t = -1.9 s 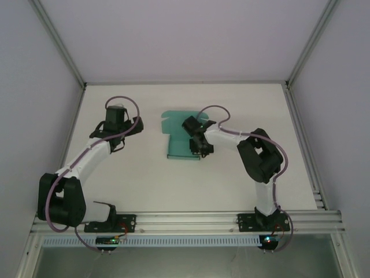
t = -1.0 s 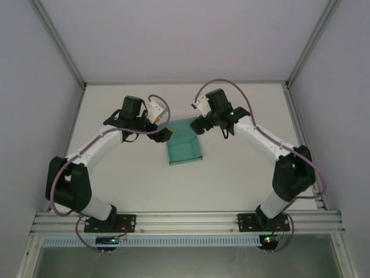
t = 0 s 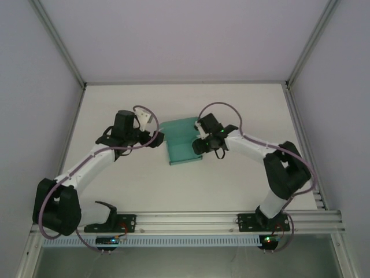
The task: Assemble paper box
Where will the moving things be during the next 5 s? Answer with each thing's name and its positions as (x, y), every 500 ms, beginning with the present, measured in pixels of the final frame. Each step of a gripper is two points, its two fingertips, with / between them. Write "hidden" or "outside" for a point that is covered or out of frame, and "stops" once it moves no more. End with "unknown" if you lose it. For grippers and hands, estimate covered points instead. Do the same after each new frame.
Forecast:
teal paper box: (183, 141) (184, 141) (186, 139) (188, 137) (189, 136) (189, 136) (188, 135) (189, 134) (189, 133) (185, 125) (186, 123)
robot's left gripper: (145, 125)/(162, 133) (139, 127)/(158, 133) (135, 126)/(154, 131) (134, 129)/(154, 134) (140, 124)/(159, 130) (156, 125)/(171, 134) (165, 125)/(168, 127) (167, 125)/(169, 126) (171, 126)/(171, 126) (174, 115)/(174, 115) (176, 116)/(176, 116)
robot's right gripper: (197, 146)/(206, 142) (199, 149)/(202, 148) (201, 143)/(202, 143) (204, 143)/(205, 143) (196, 136)/(209, 134) (202, 115)/(217, 103) (201, 122)/(205, 112) (204, 123)/(206, 119) (205, 123)/(205, 123) (202, 116)/(203, 116) (202, 114)/(203, 114)

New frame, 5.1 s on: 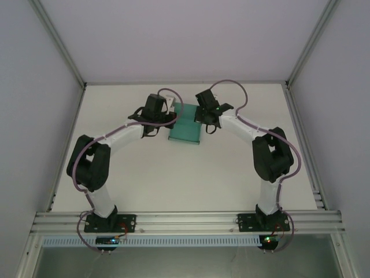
teal paper box: (186, 123) (186, 125) (185, 132) (182, 136) (182, 137) (182, 139) (182, 138) (183, 137) (182, 137) (181, 135) (186, 133)
robot's left gripper: (176, 116)/(176, 116) (175, 121)/(175, 121) (174, 131)/(174, 131) (162, 132)/(176, 134) (148, 122)/(165, 119) (161, 134)/(170, 129) (165, 138)/(171, 134) (168, 136)/(171, 135) (167, 135)/(169, 134) (167, 134)/(167, 134) (164, 130)/(171, 127)
robot's right gripper: (202, 114)/(203, 114) (201, 115)/(201, 116) (200, 123)/(201, 123) (197, 125)/(198, 125) (196, 127)/(196, 127) (196, 132)/(198, 132) (191, 141)/(201, 138) (195, 145)/(215, 141) (194, 128)/(210, 131) (184, 129)/(194, 135) (185, 123)/(190, 126)

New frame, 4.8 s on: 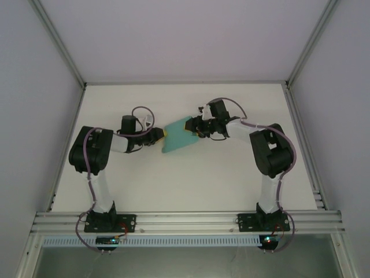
teal paper box: (181, 134) (193, 132) (206, 129) (208, 129) (203, 129) (199, 130) (188, 144) stops
robot's left gripper: (166, 134)/(168, 133) (177, 112)/(191, 126) (191, 127)/(198, 147) (195, 124)/(200, 136) (196, 126)/(199, 133) (182, 130)/(184, 138) (175, 144)/(176, 151) (176, 143)/(178, 151) (177, 142)/(179, 150) stops
robot's right gripper: (184, 127)/(188, 130) (201, 114)/(206, 118) (219, 117)/(223, 124) (216, 120)/(220, 128) (216, 115)/(223, 129) (235, 108)/(253, 112) (206, 130)/(219, 120) (202, 132)/(207, 128) (203, 129)/(203, 129) stops

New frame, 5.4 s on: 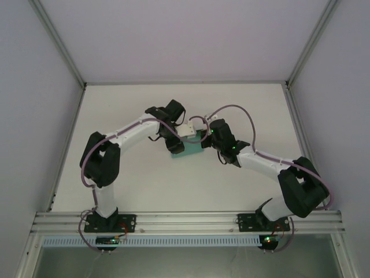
robot's left gripper: (179, 137)/(182, 149) (166, 126)/(178, 143) (164, 134)/(170, 139) (167, 138)/(167, 138) (168, 140)/(168, 140) (166, 140)/(166, 140) (168, 139)/(168, 139) (166, 139)/(166, 139) (167, 139)/(167, 139) (169, 147)/(169, 147) (173, 144)/(173, 144)
robot's right gripper: (203, 130)/(203, 129) (203, 131)/(203, 131) (201, 131)/(201, 131) (200, 133)/(200, 133) (201, 137)/(201, 137) (198, 137)/(199, 137) (200, 137)/(200, 137) (198, 137)/(198, 136) (199, 137)/(199, 136) (200, 141)/(202, 140) (196, 135)/(210, 129)

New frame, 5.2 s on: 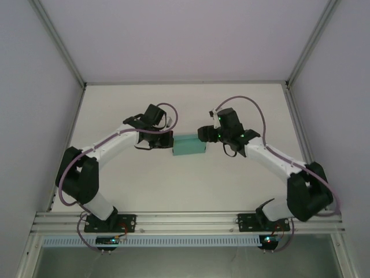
teal paper box: (189, 144) (188, 144) (188, 144) (188, 142) (188, 142) (188, 142) (188, 142) (190, 136) (191, 140) stops
robot's left gripper: (173, 144)/(173, 144) (168, 144)/(175, 145) (168, 138)/(177, 136) (173, 138)/(173, 138) (167, 134)/(178, 133) (141, 116)/(160, 115) (123, 136)/(144, 132) (122, 136)/(143, 132) (122, 137)/(142, 133) (116, 135)/(136, 130) (93, 140)/(114, 134)
robot's right gripper: (200, 130)/(212, 128) (202, 134)/(206, 135) (202, 134)/(206, 135) (206, 136)/(206, 136) (205, 131)/(208, 131) (191, 129)/(203, 114) (188, 146)/(190, 128) (191, 140)/(192, 128) (196, 153)/(196, 134) (204, 140)/(217, 122) (247, 130)/(267, 131)

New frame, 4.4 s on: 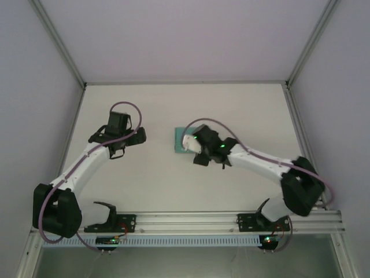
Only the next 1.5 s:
robot's left gripper: (120, 136)/(141, 132) (96, 136)/(117, 130) (98, 139)/(118, 135) (102, 132)/(121, 129)
robot's right gripper: (198, 154)/(204, 133) (245, 129)/(266, 128) (244, 133)/(263, 134) (246, 132)/(266, 133)

